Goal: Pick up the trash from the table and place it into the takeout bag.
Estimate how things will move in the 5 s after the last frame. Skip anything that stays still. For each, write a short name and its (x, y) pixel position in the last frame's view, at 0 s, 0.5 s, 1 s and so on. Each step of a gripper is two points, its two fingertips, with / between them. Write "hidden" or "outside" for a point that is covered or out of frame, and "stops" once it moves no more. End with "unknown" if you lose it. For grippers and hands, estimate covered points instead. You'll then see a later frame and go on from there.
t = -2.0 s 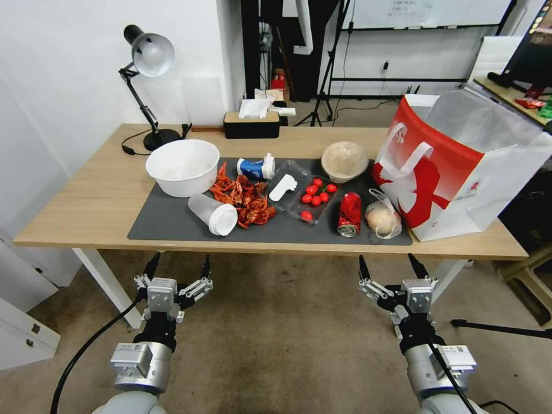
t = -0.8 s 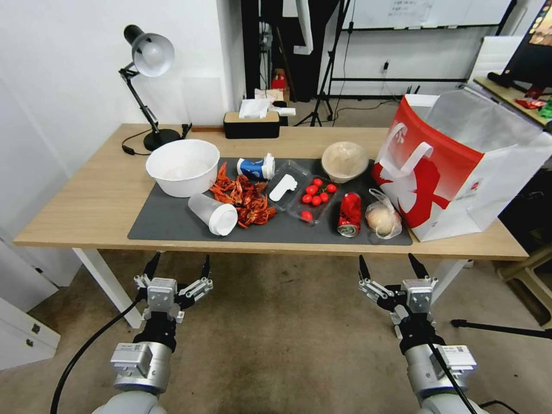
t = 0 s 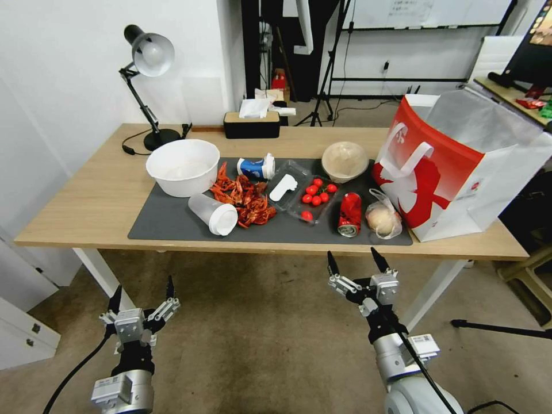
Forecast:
crushed red soda can: (349, 215) (349, 215) (349, 215) (349, 215) (349, 215) (350, 214) (352, 208) (373, 164) (469, 77) (487, 91) hidden
robot's left gripper: (124, 286)/(170, 277) (127, 282)/(173, 274) (133, 280)/(179, 275) (151, 271)/(195, 269) (151, 274)/(195, 271) (150, 274)/(194, 271) (146, 273)/(190, 270) (142, 271)/(188, 268) stops
robot's right gripper: (370, 249)/(329, 253) (381, 249)/(339, 252) (388, 239)/(346, 239) (386, 211)/(344, 213) (371, 221)/(333, 223) (366, 225)/(332, 225) (356, 227)/(337, 227) (366, 173)/(344, 176) (481, 101)/(454, 98) (482, 122)/(447, 115) (486, 121)/(437, 110)

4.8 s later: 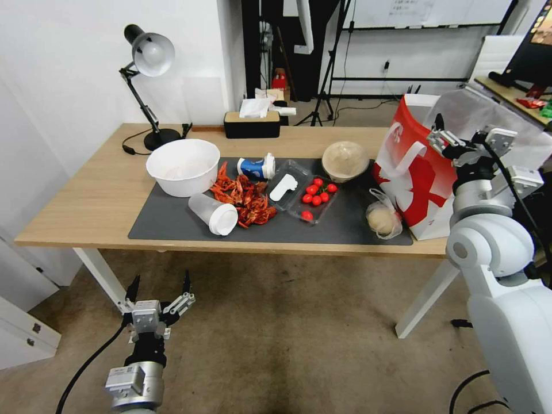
robot's right gripper: (486, 127)/(439, 115) (458, 128)/(409, 125) (408, 237)/(366, 239) (397, 264)/(358, 266) (396, 262)/(357, 265) (390, 234)/(350, 237) (410, 202)/(367, 200) (421, 212)/(378, 208) (410, 221)/(370, 215) (407, 224)/(369, 216) (404, 225)/(367, 216)

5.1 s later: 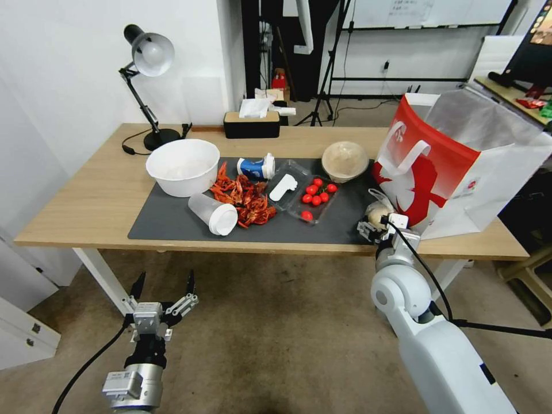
bun in clear plastic bag: (383, 217) (380, 214) (395, 153) (428, 131) (461, 110) (480, 97) hidden hidden hidden hidden hidden
robot's right gripper: (402, 225)/(366, 216) (389, 224)/(373, 219) (389, 175)/(386, 174) (472, 80)/(467, 80) (491, 105)/(476, 103) (496, 116)/(454, 108) (497, 118)/(447, 110) (440, 154)/(396, 149) (400, 242)/(361, 246) (386, 265)/(349, 270) (387, 264)/(350, 268)

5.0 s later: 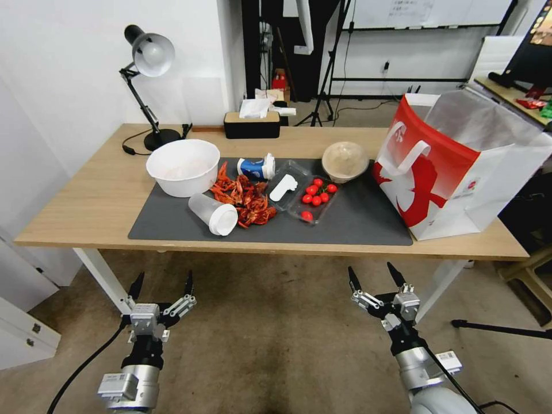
robot's right gripper: (387, 264)/(350, 268) (383, 256)/(346, 261) (348, 202)/(310, 204) (338, 162)/(301, 168) (329, 142)/(293, 156) (335, 135)/(302, 151) (335, 142)/(304, 157) (337, 145)/(307, 158) (343, 147)/(313, 159) (345, 152)/(315, 162) (347, 153)/(317, 163)

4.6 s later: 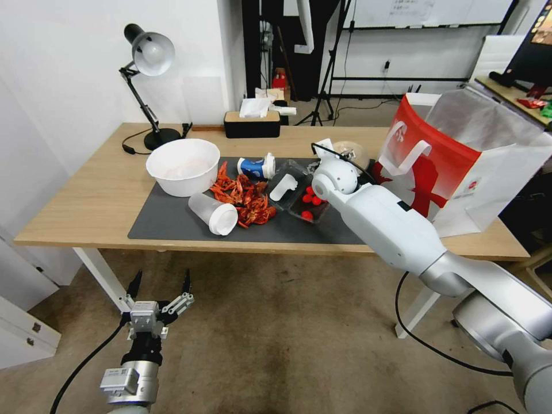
beige paper bowl: (345, 161) (345, 161) (345, 161) (346, 161) (345, 159) (348, 154) (357, 133) (394, 114) (438, 95) (473, 79) hidden
clear clamshell box of cherry tomatoes: (300, 191) (300, 191) (300, 191) (292, 182) (295, 181) stops
robot's right gripper: (345, 152)/(315, 163) (348, 154)/(318, 164) (348, 159)/(319, 169) (348, 161)/(319, 170) (340, 167)/(327, 171) (333, 162)/(333, 162) (342, 146)/(342, 146) (334, 102)/(334, 102) (422, 73)/(422, 73) (455, 94)/(447, 94) (474, 93)/(434, 95)

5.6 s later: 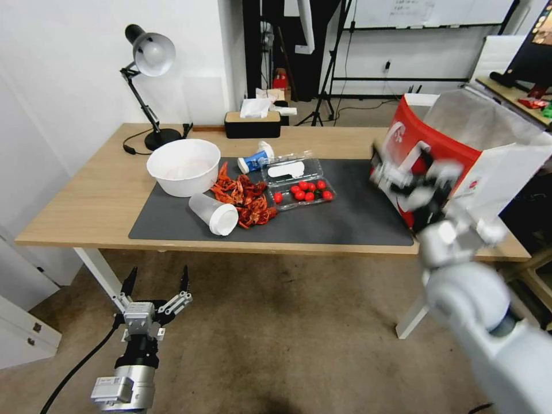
translucent plastic cup with white lid: (213, 214) (213, 214) (213, 214) (213, 214) (213, 214) (213, 214) (211, 212) (209, 210) (209, 207) (210, 201) (222, 179)
robot's left gripper: (139, 268)/(186, 267) (143, 267)/(189, 267) (145, 267)/(190, 267) (150, 221)/(189, 213) (181, 237)/(210, 221) (188, 219)/(222, 211) (203, 218)/(237, 216) (197, 221)/(231, 219) (202, 220)/(221, 218) (209, 218)/(214, 218) (217, 201)/(223, 202)
robot's right gripper: (421, 137)/(378, 137) (401, 241)/(364, 244) (391, 265)/(355, 267) (394, 259)/(357, 262) (382, 249)/(344, 254) (387, 252)/(348, 256) (393, 254)/(354, 256) stops

